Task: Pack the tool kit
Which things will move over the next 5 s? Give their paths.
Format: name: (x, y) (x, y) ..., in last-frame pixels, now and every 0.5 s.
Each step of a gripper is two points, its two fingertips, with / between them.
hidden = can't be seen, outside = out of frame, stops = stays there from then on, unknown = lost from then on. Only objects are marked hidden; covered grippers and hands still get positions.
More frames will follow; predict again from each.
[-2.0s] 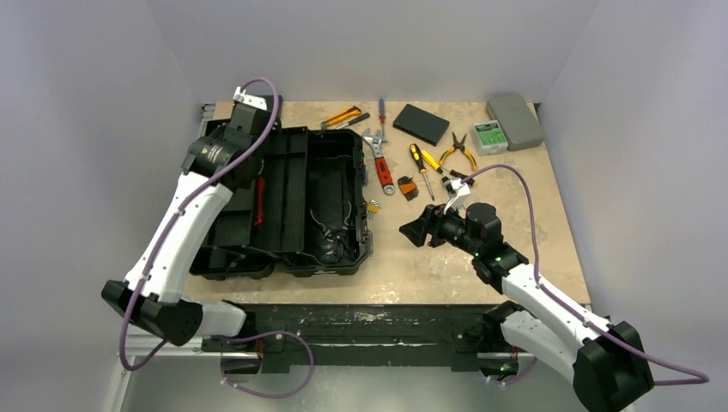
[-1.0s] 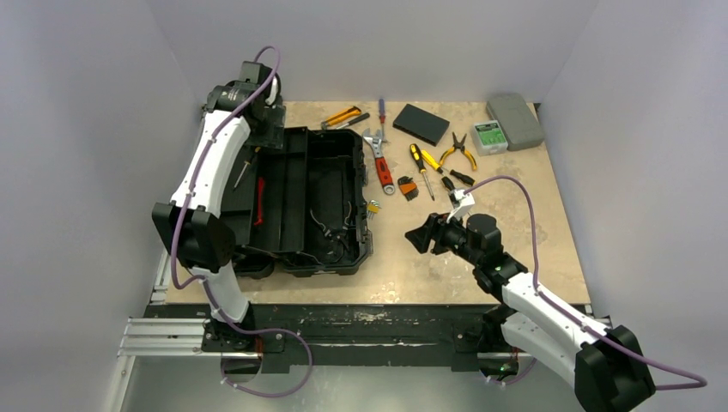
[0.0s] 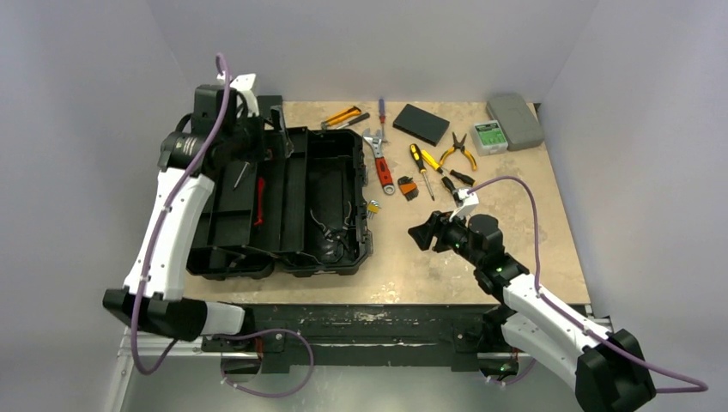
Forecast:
short yellow-black screwdriver: (248, 163) (247, 163) (230, 163) hidden hidden hidden hidden hidden (230, 163) stops
long yellow-black screwdriver: (422, 171) (422, 171) (422, 171) (422, 171) (422, 170) (424, 168) (422, 164) (423, 183) (416, 202) (407, 207) (399, 207)
robot's left gripper: (255, 149)/(292, 147) (279, 150)/(309, 143) (272, 146)/(299, 132) (309, 181)/(334, 177) (313, 178)/(338, 176) (314, 178)/(339, 176) (314, 178)/(339, 176) (320, 177)/(344, 175) (357, 181)/(375, 177) (387, 185)/(403, 183) (398, 183)/(405, 182)
robot's right gripper: (409, 229)/(425, 226) (409, 230)/(425, 227) (410, 229)/(426, 226) (417, 194)/(440, 197) (417, 178)/(431, 177) (423, 169)/(436, 169) (419, 164)/(423, 164) (422, 183)/(426, 183) (412, 202)/(416, 203) (408, 195)/(410, 195) (396, 204)/(398, 204)

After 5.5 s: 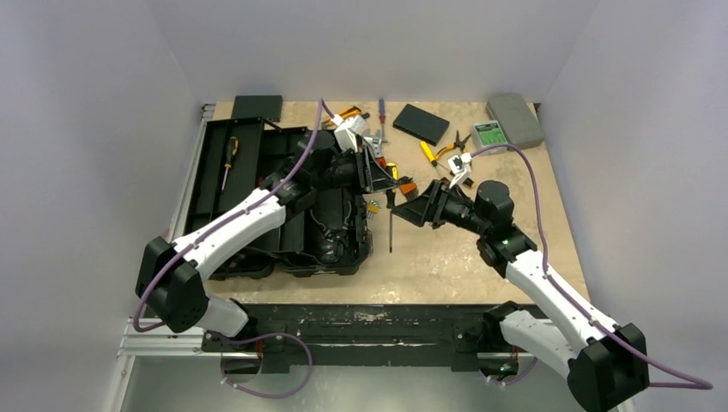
long yellow-black screwdriver: (391, 207) (353, 199) (315, 192) (305, 189) (303, 197) (282, 191) (273, 189) (273, 197) stops
robot's left gripper: (391, 183)/(396, 183) (328, 173)/(336, 174) (306, 175)/(315, 177) (289, 170)/(299, 170) (311, 185)/(320, 186) (273, 164)/(283, 166) (266, 171)/(276, 173) (268, 171)/(292, 175) (278, 172)/(308, 173) (306, 174)/(334, 176) (308, 176)/(335, 178)
robot's right gripper: (393, 208)/(403, 207) (399, 212)/(412, 211) (401, 215)/(414, 213) (400, 215)/(414, 213) (400, 214)/(413, 213) (399, 213)/(413, 212) (400, 214)/(413, 212) (407, 215)/(424, 215) (424, 201)/(446, 205) (440, 185)/(469, 189) (436, 187)/(460, 187)

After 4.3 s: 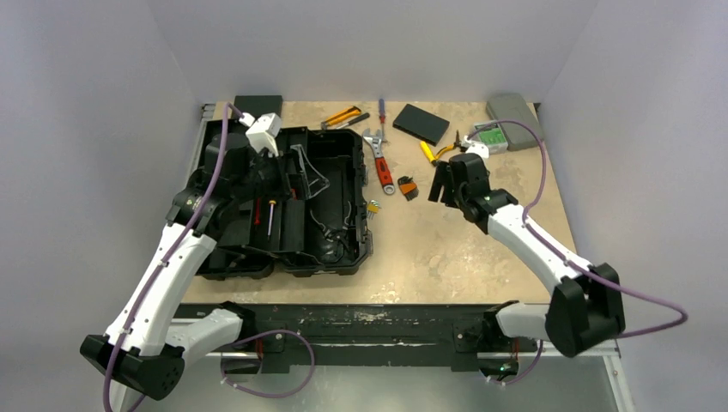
black-handled screwdriver with yellow inlay: hidden hidden (456, 198) (444, 205) (416, 198) (411, 186) (411, 186) (406, 188) (364, 180) (302, 181) (292, 187)
robot's left gripper: (297, 181)/(327, 181) (308, 176)/(335, 178) (308, 177)/(336, 178) (326, 175)/(350, 175) (370, 177)/(390, 179) (394, 184)/(413, 187) (409, 183)/(420, 186) (415, 186)/(418, 187) (371, 180)/(375, 182) (299, 176)/(304, 176) (292, 188)/(296, 188)
robot's right gripper: (437, 190)/(463, 195) (433, 180)/(459, 181) (444, 188)/(454, 189) (442, 190)/(447, 191) (412, 179)/(415, 180) (410, 165)/(412, 165) (411, 163)/(412, 164) (408, 169)/(411, 171) (421, 167)/(435, 168) (425, 176)/(442, 178) (427, 179)/(445, 182)

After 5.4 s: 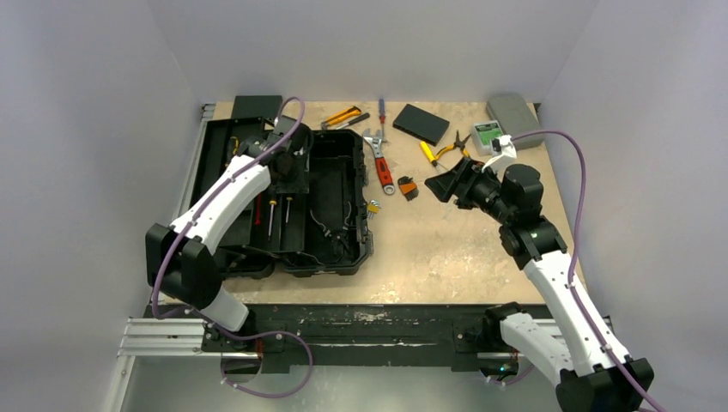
yellow-handled screwdriver: (435, 160) (435, 160) (435, 160) (435, 160) (432, 160) (430, 164) (419, 179) (406, 186) (397, 190) (386, 192) (355, 192)
robot's left gripper: (286, 192)/(302, 193) (281, 182)/(317, 181) (319, 176)/(350, 183) (334, 175)/(362, 186) (339, 175)/(367, 186) (341, 176)/(368, 186) (358, 177)/(382, 176) (384, 177)/(398, 174) (391, 173)/(400, 170) (390, 174)/(393, 173) (355, 172)/(359, 172)
robot's right gripper: (428, 180)/(446, 183) (424, 190)/(448, 195) (438, 181)/(464, 186) (427, 156)/(446, 156) (427, 161)/(440, 160) (431, 167)/(434, 167) (420, 178)/(422, 178) (406, 188)/(408, 188) (394, 194)/(396, 193) (390, 194)/(396, 193) (391, 197)/(407, 196)

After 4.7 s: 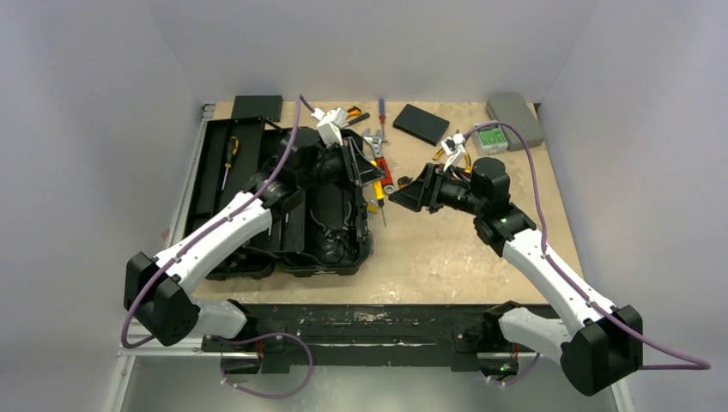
yellow-handled screwdriver: (379, 192) (343, 199) (339, 205) (341, 209) (340, 213) (325, 219) stops
small black and orange screwdriver: (460, 170) (460, 170) hidden hidden hidden hidden hidden (460, 170) (461, 171) (458, 173) (425, 181)
robot's left gripper: (379, 173)/(382, 173) (342, 179)/(346, 179) (340, 185)/(345, 185) (342, 191)/(347, 191) (345, 197)/(350, 197) (322, 181)/(351, 183) (313, 176)/(345, 179) stops
robot's right gripper: (390, 195)/(400, 194) (393, 200)/(413, 198) (397, 203)/(418, 201) (399, 207)/(421, 206) (408, 209)/(433, 210) (419, 201)/(448, 202) (402, 189)/(428, 184) (411, 163)/(439, 160) (449, 167)/(479, 168) (450, 180)/(465, 182) (450, 194)/(456, 195)

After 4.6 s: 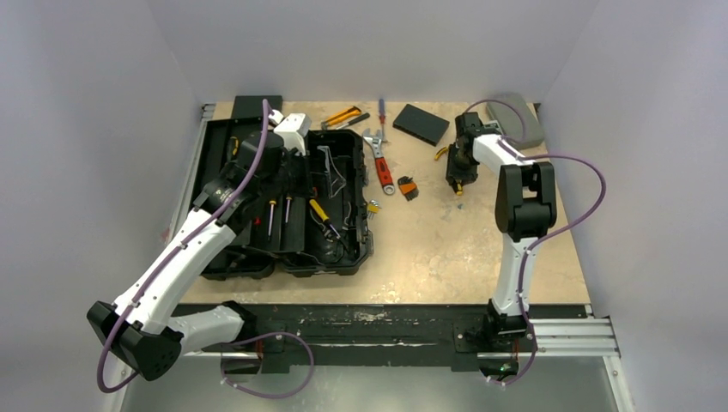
small black and orange screwdriver: (457, 174) (413, 183) (369, 192) (342, 204) (332, 216) stops
orange-handled pliers: (454, 149) (454, 149) (454, 149) (454, 149) (454, 149) (454, 149) (454, 149) (454, 149) (453, 149) (447, 151) (414, 166)
robot's left gripper: (312, 176)/(343, 181) (313, 177)/(344, 182) (292, 173)/(326, 177) (276, 173)/(312, 174) (278, 173)/(314, 174) (281, 173)/(316, 175) (286, 174)/(321, 176) (291, 176)/(325, 178) (294, 178)/(328, 181) (296, 176)/(330, 179) (307, 179)/(339, 183)
robot's right gripper: (452, 184)/(462, 184) (441, 189)/(447, 190) (367, 195)/(372, 195) (343, 211)/(348, 212) (337, 205)/(356, 205) (367, 177)/(392, 173) (429, 162)/(461, 163) (452, 160)/(478, 162) (458, 163)/(480, 167) (464, 166)/(466, 167) (459, 182)/(461, 182)

